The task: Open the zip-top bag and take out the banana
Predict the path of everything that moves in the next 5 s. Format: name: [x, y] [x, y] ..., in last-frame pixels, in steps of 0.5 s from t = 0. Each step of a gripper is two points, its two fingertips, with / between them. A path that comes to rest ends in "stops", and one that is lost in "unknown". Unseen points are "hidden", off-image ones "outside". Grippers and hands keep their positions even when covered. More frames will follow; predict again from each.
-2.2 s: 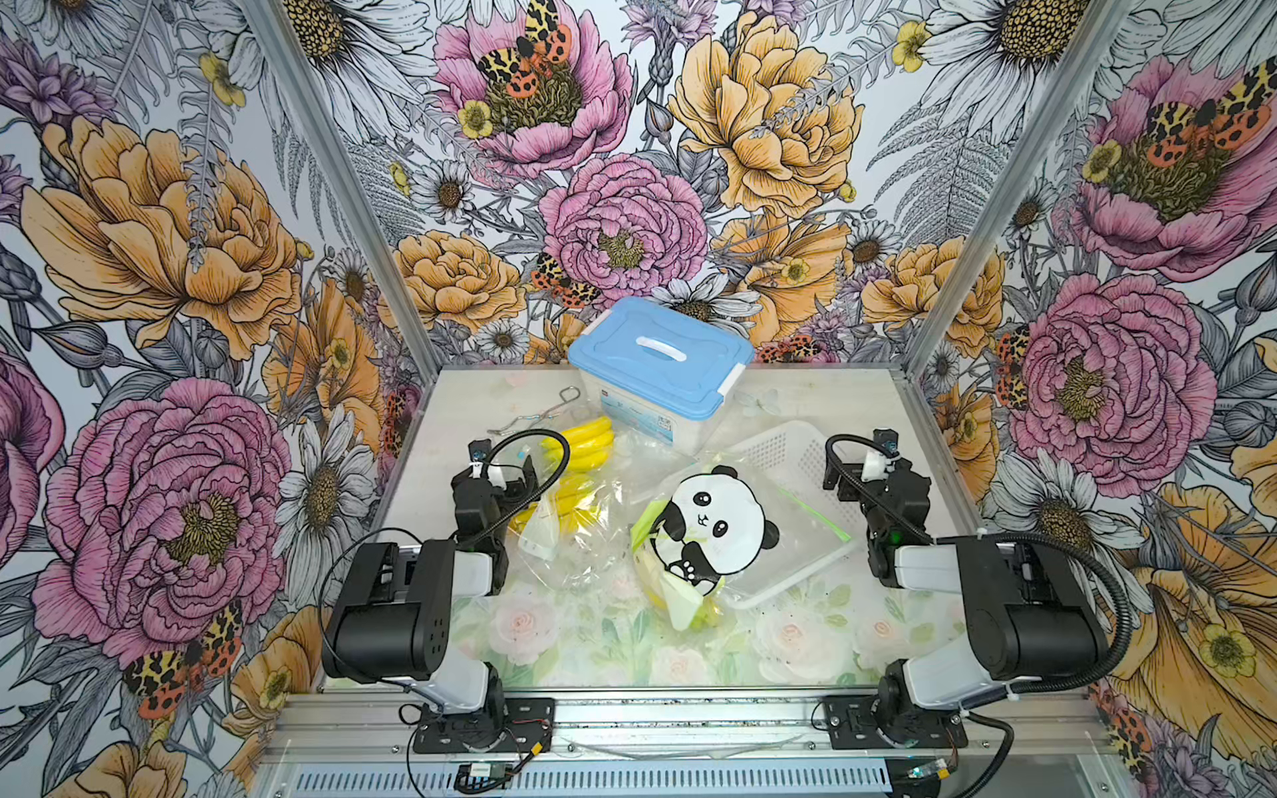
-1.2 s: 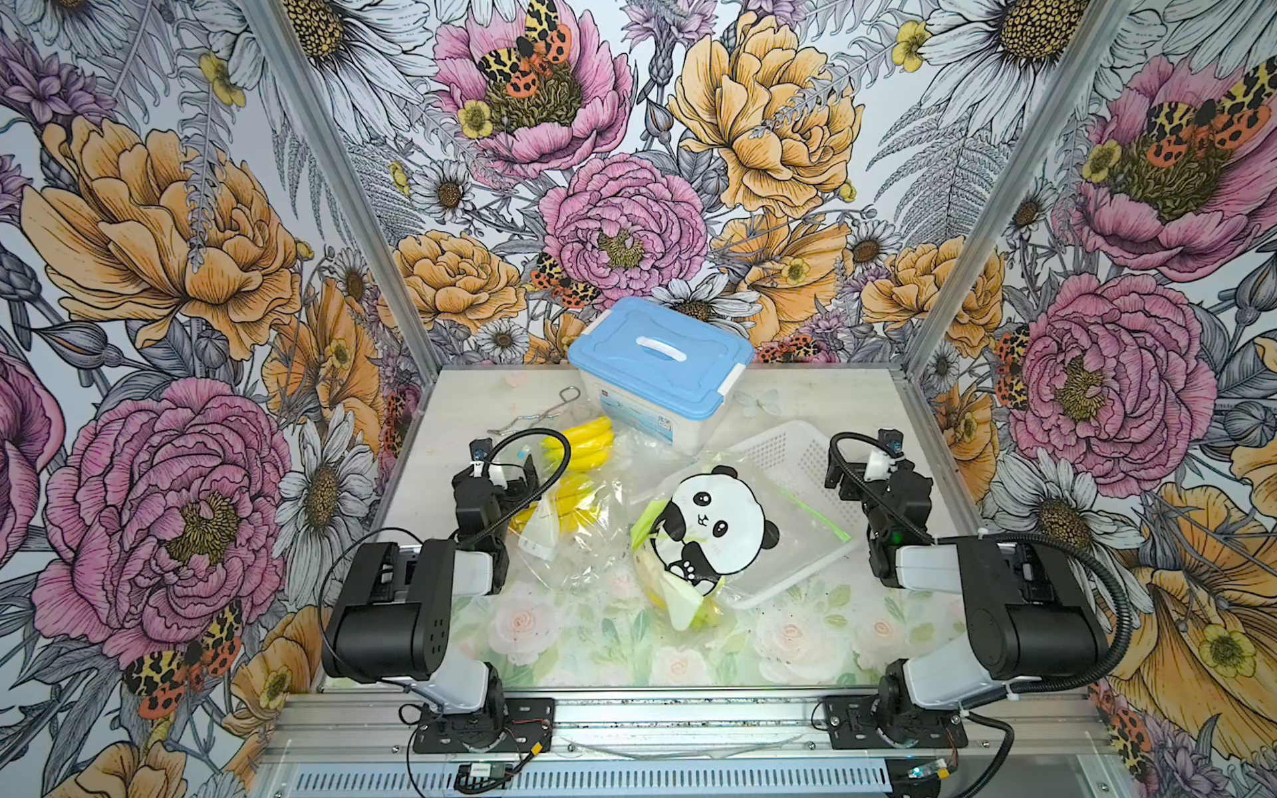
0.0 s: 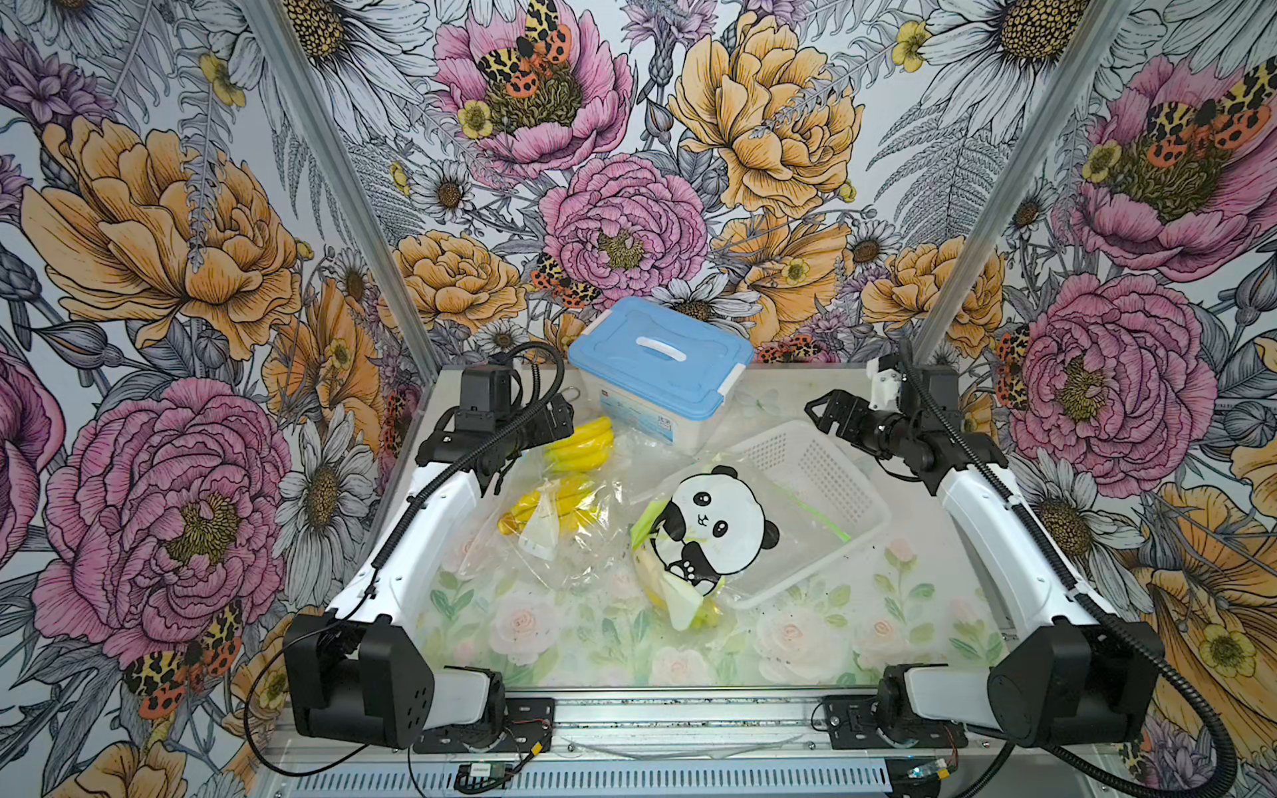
panda zip-top bag: [728, 539] [728, 539] [722, 541] [714, 543] [706, 547] [705, 541] [703, 538] [702, 537] [700, 537] [692, 521] [696, 519]
yellow banana: [672, 569] [672, 569] [666, 569] [657, 571] [652, 573] stops
robot's left gripper: [525, 425]/[572, 410] [601, 457]/[648, 446] [616, 483]/[662, 469] [621, 493]/[667, 477] [643, 497]/[689, 478] [646, 491]/[686, 474] [583, 481]/[616, 456] [578, 475]/[611, 450] [579, 467]/[613, 444] [553, 440]/[589, 423] [581, 423]/[612, 442]
robot's right gripper: [807, 407]/[845, 426] [770, 454]/[800, 474] [757, 484]/[782, 504] [723, 466]/[740, 482] [700, 466]/[708, 473] [694, 463]/[702, 471] [680, 451]/[684, 455] [676, 457]/[680, 460] [674, 461]/[675, 461] [663, 435]/[664, 434] [674, 441]/[674, 440]

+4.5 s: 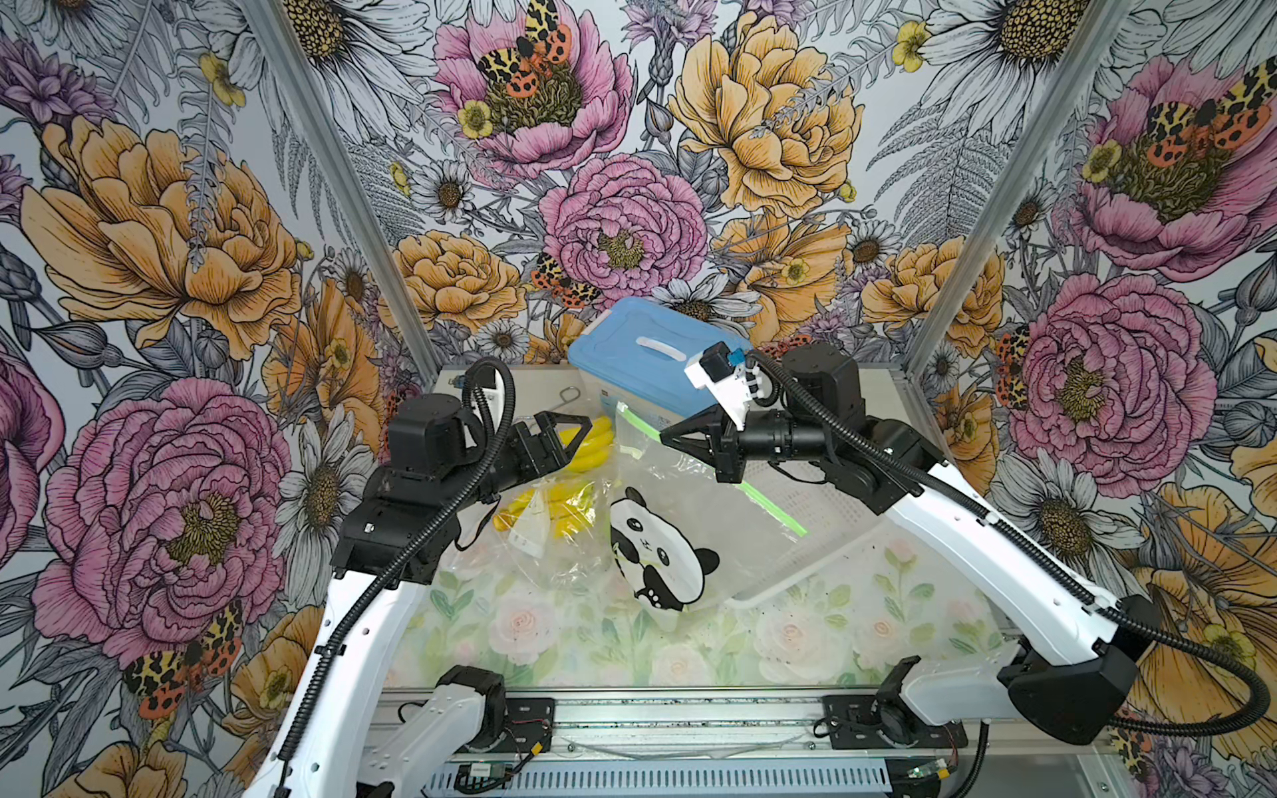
panda zip-top bag: [692, 521] [696, 519] [679, 517] [670, 521] [673, 533] [677, 544] stops
yellow banana: [646, 563] [646, 565] [634, 566] [630, 571] [637, 581] [645, 591] stops
robot's left gripper: [553, 440]/[589, 423] [581, 423]/[612, 442] [536, 388]/[574, 418] [488, 406]/[543, 450] [533, 440]/[569, 486] [590, 476]/[606, 520] [606, 497]/[612, 517] [608, 503]/[609, 505] [607, 487]/[607, 488] [624, 491]/[624, 492] [627, 492]/[627, 492]
robot's right gripper: [663, 435]/[664, 434] [674, 441]/[674, 440] [667, 419]/[668, 417] [610, 454]/[610, 452] [639, 479]/[639, 478] [658, 489]/[658, 488] [658, 489]/[658, 487] [661, 481]/[661, 479] [660, 492]/[657, 470] [624, 499]/[618, 472] [620, 494]/[616, 468]

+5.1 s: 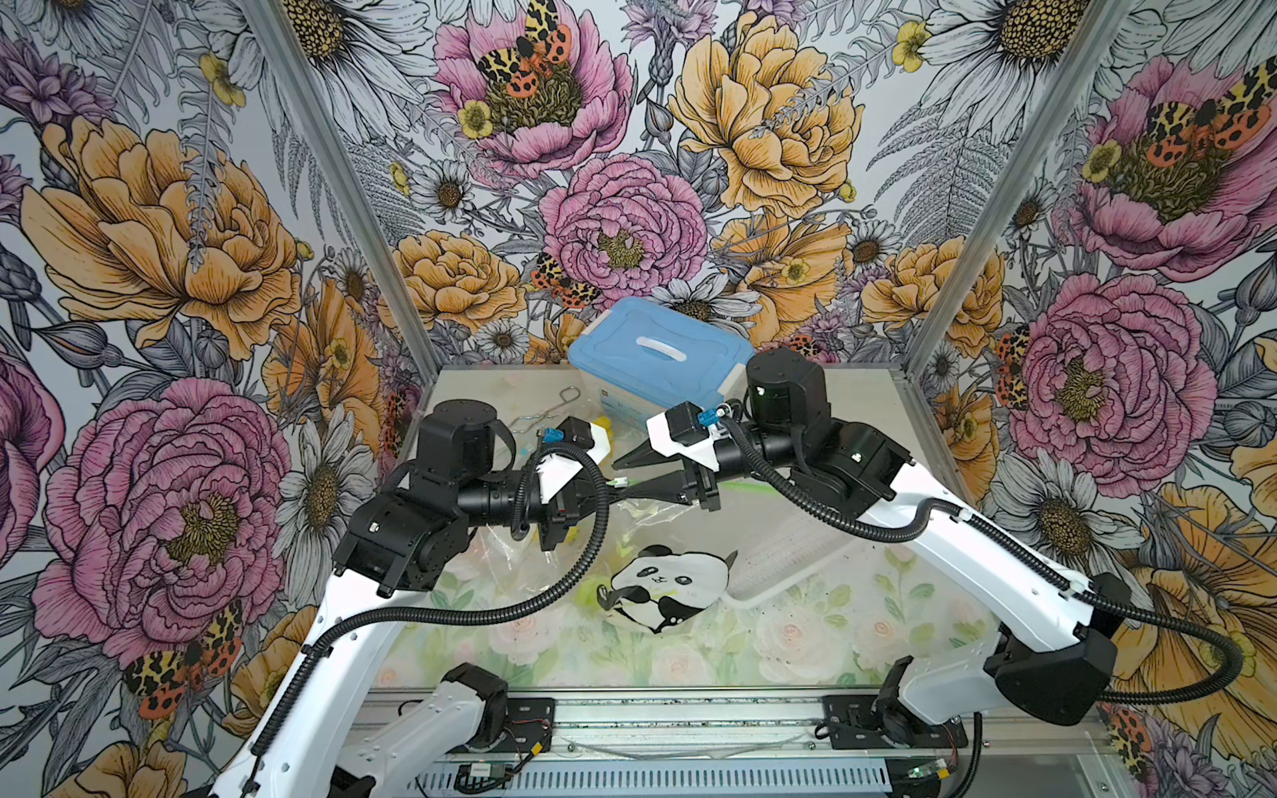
panda zip-top bag: [678, 545] [678, 545] [678, 545] [678, 545] [672, 540] [656, 537] stops
robot's left gripper: [628, 492]/[628, 493] [626, 492]/[627, 493] [626, 492]/[627, 492] [627, 493]/[628, 494] [610, 481]/[610, 482] [579, 462]/[579, 463] [557, 445]/[558, 445] [562, 450]/[562, 451] [586, 466]/[587, 467] stops
robot's right gripper: [620, 492]/[616, 466] [619, 497]/[616, 476] [619, 494]/[616, 480] [618, 488]/[617, 482] [639, 476]/[638, 470] [713, 485]/[714, 480] [749, 497]/[750, 492] [750, 500]/[754, 482] [688, 465]/[691, 437] [658, 466]/[659, 439] [645, 468]/[646, 448]

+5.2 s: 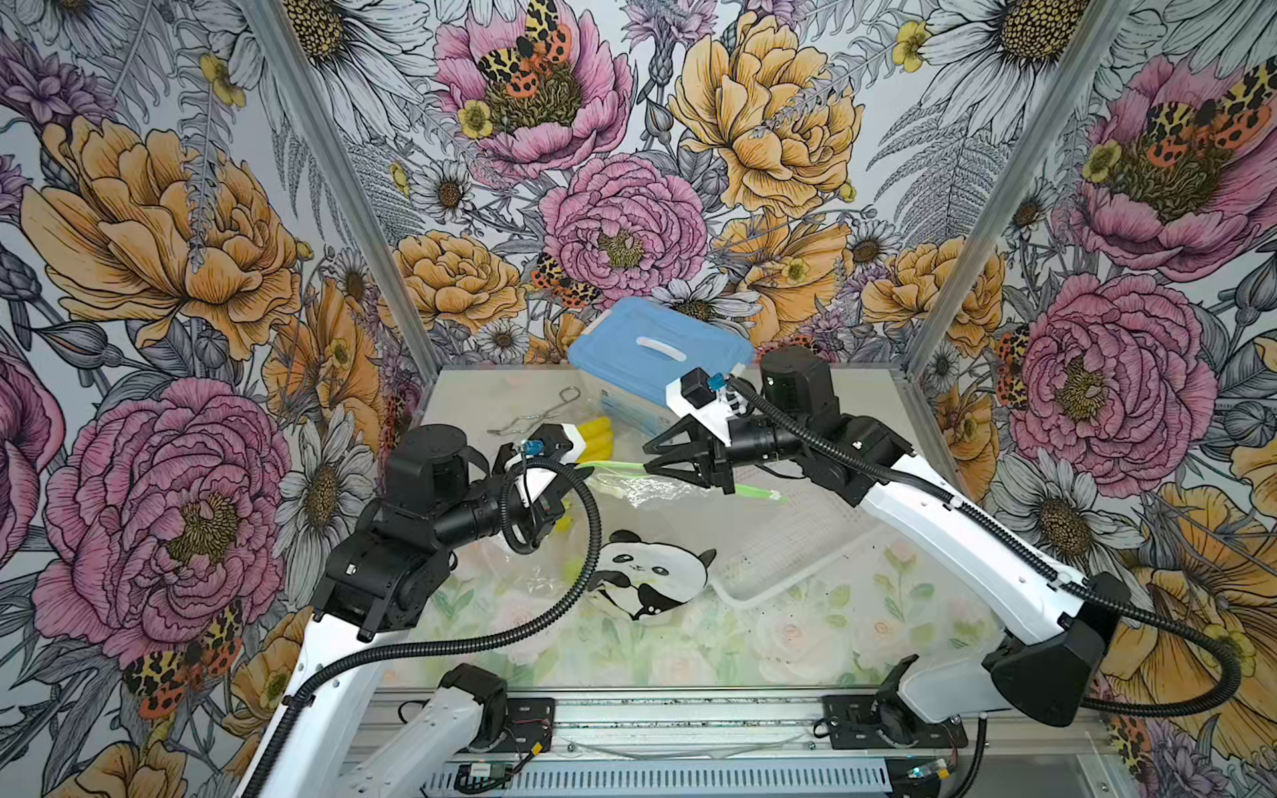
panda zip-top bag: [660, 533] [665, 533] [655, 462] [657, 420] [609, 459] [655, 480] [690, 492] [672, 506] [665, 514] [658, 522] [657, 527]
yellow banana: [635, 583] [638, 583] [623, 528] [641, 458] [596, 514] [613, 535] [654, 544] [657, 563] [653, 568] stops
robot's left gripper: [591, 469]/[592, 470] [604, 466]/[607, 471] [531, 386]/[590, 431] [595, 343]/[641, 337] [524, 377]/[565, 354] [544, 409]/[582, 383] [557, 400]/[593, 375] [612, 442]/[646, 421] [641, 471]/[669, 455] [637, 496]/[643, 493] [631, 493]/[631, 493]
robot's right gripper: [645, 468]/[646, 450] [649, 477]/[649, 476] [670, 381]/[671, 380] [635, 303]/[636, 303] [586, 343]/[587, 343] [679, 409]/[681, 409] [768, 382]/[769, 382] [679, 414]/[680, 414] [675, 414]/[676, 414] [686, 401]/[687, 402] [696, 425]/[700, 426]

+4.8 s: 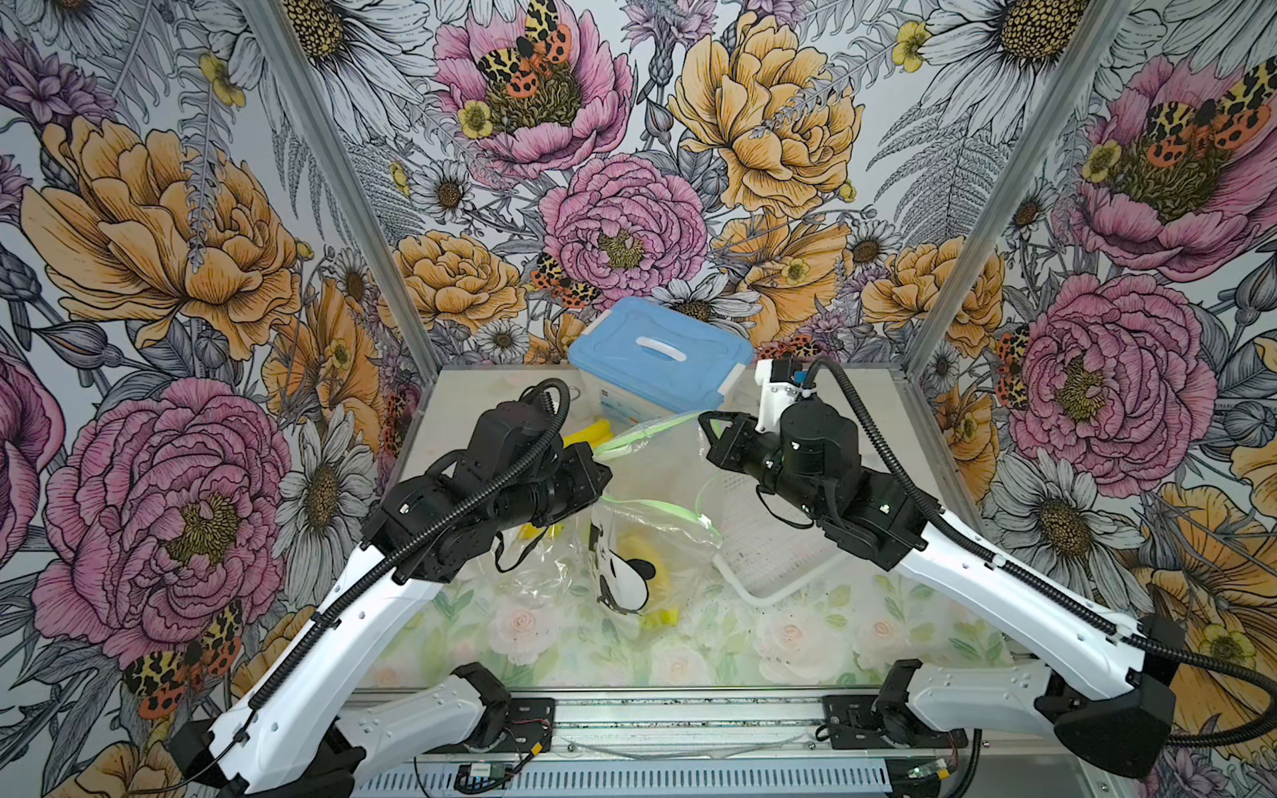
panda zip-top bag: [654, 527] [660, 529] [660, 542] [645, 578] [635, 595] [635, 602] [632, 608] [635, 599] [637, 590] [634, 585] [632, 580]
yellow banana: [642, 577] [651, 569] [649, 570] [641, 598] [635, 612] [633, 611] [634, 606] [639, 591] [640, 578] [637, 570] [634, 562]
clear bag of bananas with white label: [533, 527] [529, 525] [522, 521] [511, 517] [509, 517] stops
robot's left gripper: [609, 474]/[609, 473] [636, 496]/[636, 495] [626, 513]/[627, 513] [587, 585]/[588, 584] [574, 582]/[577, 581] [570, 601]/[600, 578] [593, 599]/[606, 590] [608, 595]/[609, 595] [604, 540]/[604, 540] [619, 529]/[619, 529] [607, 552]/[608, 551]
robot's right gripper: [703, 414]/[704, 415] [691, 416]/[695, 416] [643, 494]/[643, 494] [633, 555]/[634, 555] [632, 562]/[633, 562] [613, 577]/[614, 577] [613, 586]/[614, 585] [651, 568]/[652, 568] [648, 492]/[648, 492] [634, 531]/[635, 531] [662, 594]/[663, 593]

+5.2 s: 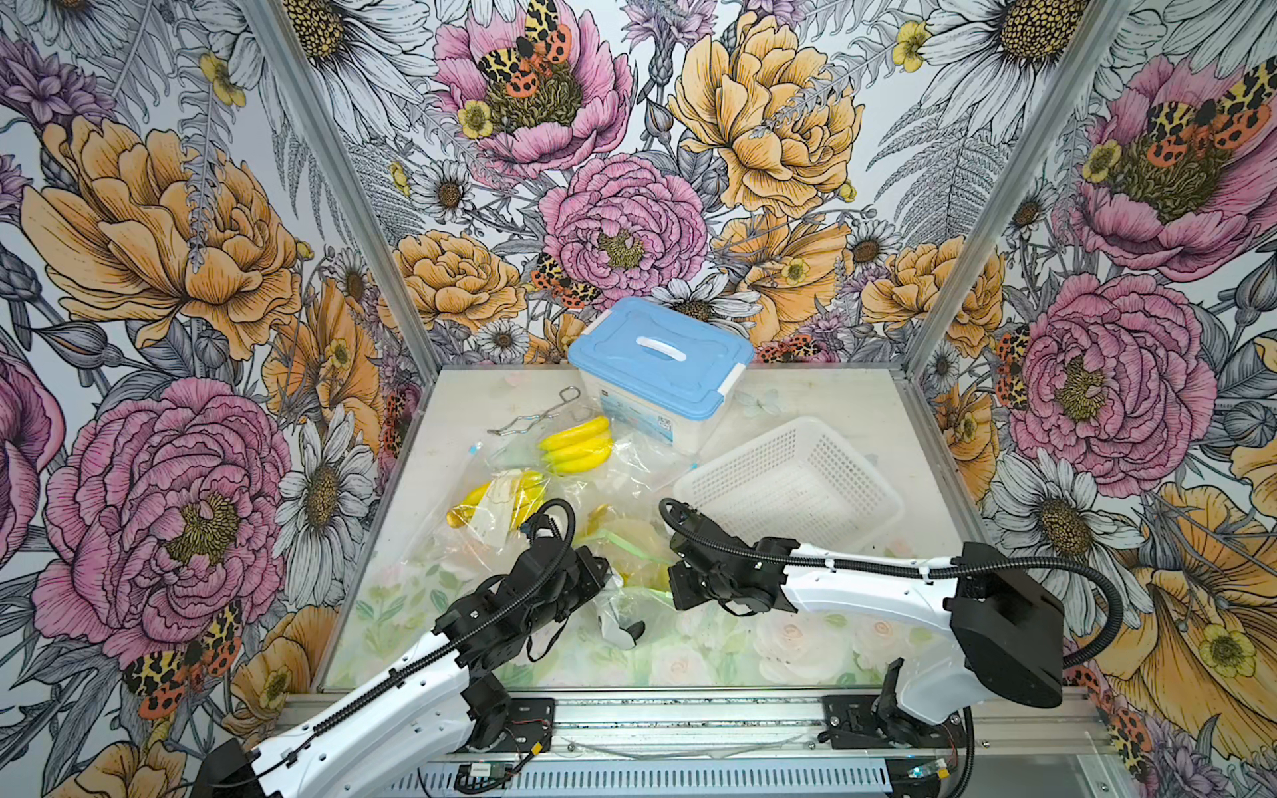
yellow banana: [632, 559] [632, 556] [632, 554] [623, 547] [611, 543] [609, 554] [606, 556] [603, 555] stops
robot's left gripper: [605, 563]/[606, 562] [612, 563]/[612, 563] [609, 560]/[610, 559] [618, 565]/[619, 565] [603, 585]/[622, 569] [537, 573]/[553, 551] [543, 576]/[558, 550] [569, 569]/[577, 556] [561, 574]/[568, 563] stops
robot's right gripper: [674, 579]/[675, 579] [637, 555]/[641, 553] [621, 585]/[622, 585] [636, 517]/[637, 517] [632, 494]/[633, 494] [627, 545]/[627, 544] [624, 574]/[633, 564] [617, 588]/[637, 573] [633, 586]/[674, 568] [638, 584]/[661, 574] [631, 579]/[651, 574]

